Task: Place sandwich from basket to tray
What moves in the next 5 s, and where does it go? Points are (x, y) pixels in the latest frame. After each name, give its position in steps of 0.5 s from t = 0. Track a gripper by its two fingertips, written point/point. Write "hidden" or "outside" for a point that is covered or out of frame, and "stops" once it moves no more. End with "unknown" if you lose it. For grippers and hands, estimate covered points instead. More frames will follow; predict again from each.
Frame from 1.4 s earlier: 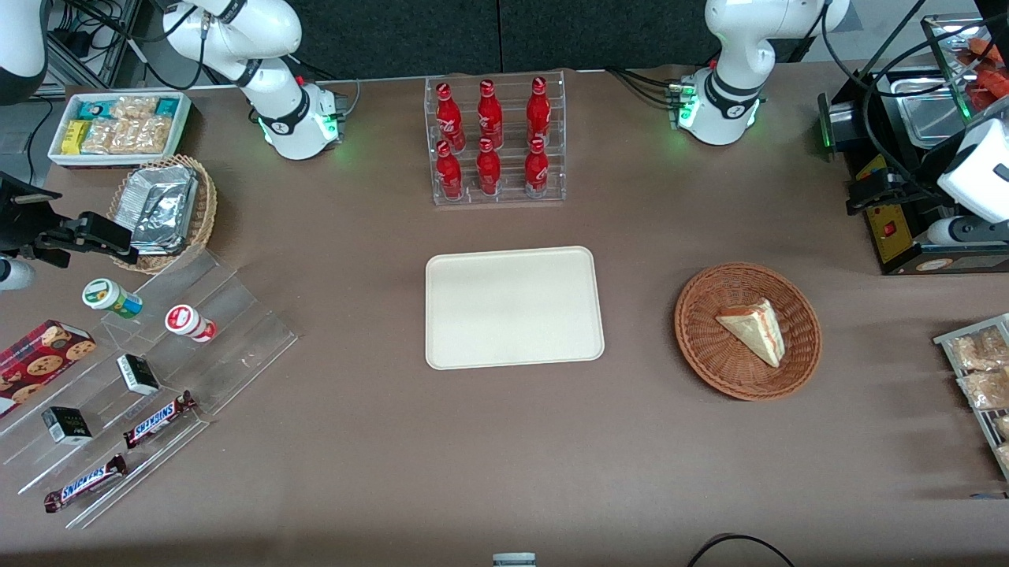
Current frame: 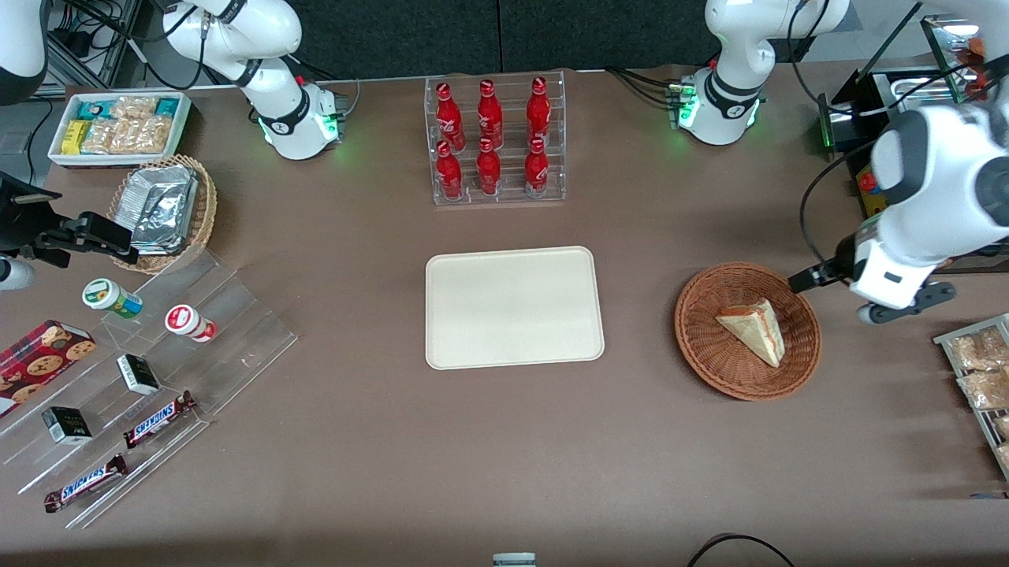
triangular sandwich: (755, 329) (755, 329) (755, 329) (756, 329) (757, 327) (759, 325) (747, 322) (713, 316) (642, 324) (585, 329) (548, 319)
gripper: (793, 289)/(839, 272) (770, 311)/(803, 285) (757, 323)/(788, 297) (750, 327)/(779, 301) (747, 326)/(772, 303) (753, 318)/(762, 311) (774, 308)/(779, 303) (725, 300)/(731, 296) (630, 294)/(637, 291) (574, 309)/(580, 307) (541, 297)/(548, 296)

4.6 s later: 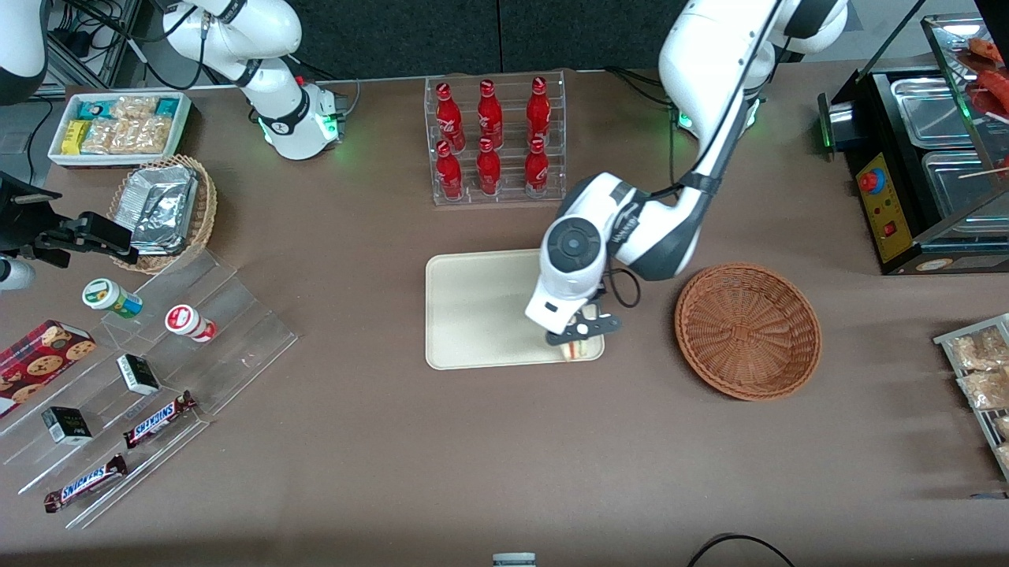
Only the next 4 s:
triangular sandwich: (574, 329) (541, 317) (521, 299) stops
gripper: (564, 306)/(571, 305) (536, 295)/(543, 293) (518, 278)/(525, 277) (516, 274)/(522, 274) (510, 277)/(533, 274) (509, 288)/(553, 279) (585, 276)/(635, 258) (693, 262)/(748, 242) (803, 229)/(864, 216)

